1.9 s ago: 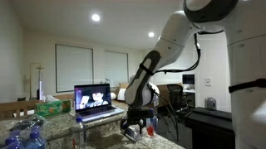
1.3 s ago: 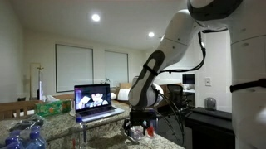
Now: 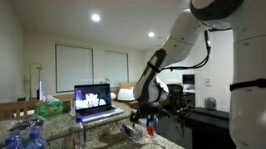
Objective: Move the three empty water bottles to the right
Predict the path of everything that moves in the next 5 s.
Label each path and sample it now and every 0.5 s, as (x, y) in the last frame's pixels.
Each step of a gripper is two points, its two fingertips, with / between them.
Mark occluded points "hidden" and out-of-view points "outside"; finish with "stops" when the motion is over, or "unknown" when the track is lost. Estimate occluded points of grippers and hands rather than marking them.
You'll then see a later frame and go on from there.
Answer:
clear water bottle with blue cap: (133, 132) (133, 132) (135, 133) (134, 135) (130, 137) (119, 143) (111, 145) (104, 147) hidden hidden hidden
gripper: (147, 127)/(134, 127) (142, 129)/(130, 130) (141, 132)/(128, 134) (138, 136)/(129, 138) (135, 136)/(127, 138) (120, 144)/(112, 147) outside outside outside outside (106, 134)/(89, 139)

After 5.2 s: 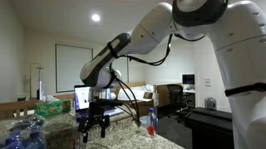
clear water bottle with blue cap: hidden hidden hidden hidden hidden hidden hidden (86, 147) (93, 147) (94, 145) (95, 144)
gripper: (103, 137)/(86, 142) outside outside outside outside outside outside (85, 146)/(80, 147) (89, 138)/(84, 141) (93, 130)/(87, 132) (94, 128)/(89, 130)

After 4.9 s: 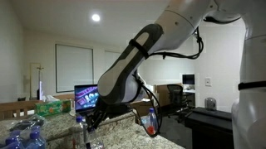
clear water bottle with blue cap: (95, 144) (96, 145) (97, 145) (100, 145) (102, 145) (102, 145) (101, 145) (106, 142) (123, 134) (136, 127) (141, 124)
gripper: (94, 128)/(89, 130) (95, 128)/(90, 131) (97, 129)/(91, 133) (103, 127)/(89, 134) (112, 129)/(95, 135) (110, 127)/(95, 132) (104, 135)/(97, 137) (107, 132)/(100, 133) (122, 119)/(116, 120) (140, 113)/(135, 113) (143, 111)/(138, 111)

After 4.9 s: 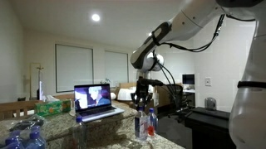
gripper: (143, 111)/(138, 111) (144, 113)/(139, 114) (142, 114)/(137, 115) (144, 113)/(134, 114) (135, 101)/(124, 102) (112, 92)/(98, 92) (88, 98)/(71, 101) (83, 106)/(66, 110) (83, 107)/(66, 111) (87, 110)/(70, 113) (87, 115)/(71, 118)

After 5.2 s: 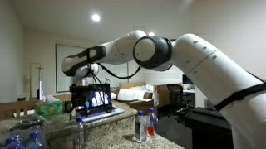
clear water bottle with red flower label: (79, 135) (79, 135) (82, 133) (85, 132) (101, 131) (128, 131) (134, 128) (130, 131) stops
gripper: (86, 117)/(72, 120) (83, 120)/(77, 121) (84, 120)/(78, 121) (89, 116)/(82, 117) (105, 116)/(99, 116) (131, 116)/(126, 117) (137, 113)/(132, 114) (132, 118)/(127, 119) (133, 117)/(124, 120) (132, 110)/(119, 113) (125, 98)/(111, 100)

